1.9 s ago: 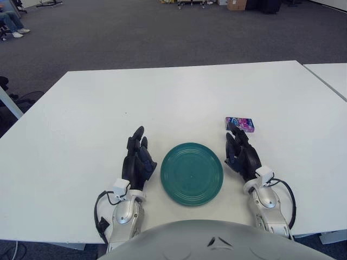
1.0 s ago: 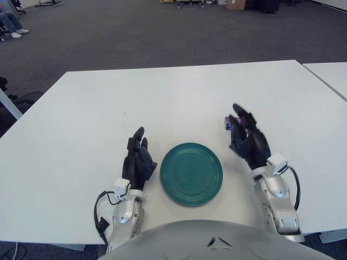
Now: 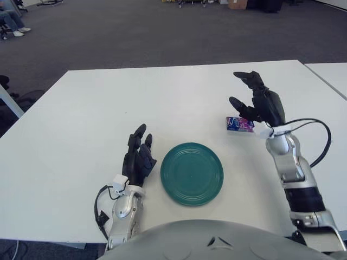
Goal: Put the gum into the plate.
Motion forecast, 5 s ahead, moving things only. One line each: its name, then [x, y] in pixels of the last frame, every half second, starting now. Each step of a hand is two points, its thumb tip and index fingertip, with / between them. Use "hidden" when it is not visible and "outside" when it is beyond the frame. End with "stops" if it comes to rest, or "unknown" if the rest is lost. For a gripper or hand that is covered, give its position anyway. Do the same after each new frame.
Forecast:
purple and blue gum pack: [240, 125] [240, 125] [240, 125] [240, 125] [240, 125] [240, 125] [240, 125] [240, 125] [238, 122] [236, 122] [235, 120]
right robot hand: [230, 98]/[234, 73] [230, 103]/[233, 79] [230, 113]/[231, 90] [230, 120]/[230, 97] [232, 126]/[230, 104] [235, 131]/[232, 110] [239, 134]/[234, 114] [238, 133]/[233, 114] [236, 132]/[233, 115] [235, 132]/[231, 115] [233, 129]/[230, 112]

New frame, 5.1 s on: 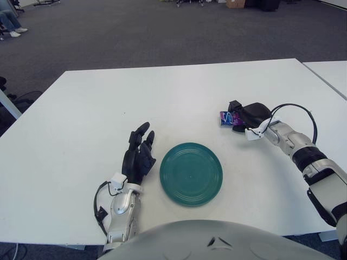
purple and blue gum pack: [234, 119] [223, 97] [214, 109] [203, 123] [195, 139] [190, 151] [186, 157] [184, 160] [183, 162] [184, 165] [188, 171]
right robot hand: [233, 128]/[229, 111] [222, 109]/[218, 89] [215, 121]/[208, 100] [207, 136]/[195, 114] [203, 150]/[187, 131] [199, 161]/[182, 142] [196, 167]/[178, 149] [194, 170]/[176, 152] [192, 172]/[175, 154] [194, 172]/[175, 153] [197, 170]/[173, 151]

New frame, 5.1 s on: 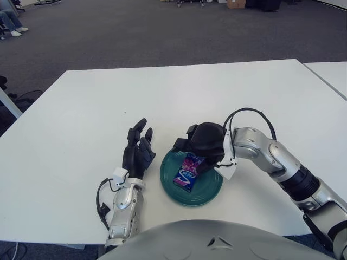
left robot hand: [150, 128]/[145, 119] [150, 129]/[145, 120] [150, 129]/[144, 120] [150, 129]/[144, 120] [150, 130]/[145, 120] [149, 130]/[143, 121] [148, 130]/[143, 121] [145, 131]/[142, 122] [143, 132]/[141, 122] [141, 132]/[139, 122] [139, 132]/[138, 122]
right robot hand: [197, 170]/[173, 151] [200, 168]/[171, 145] [191, 149]/[170, 120] [190, 128]/[182, 101] [207, 113]/[203, 90] [222, 110]/[218, 90] [229, 115]/[229, 98] [231, 121]/[233, 105] [231, 123]/[233, 108] [230, 124]/[231, 110] [229, 125]/[230, 111]

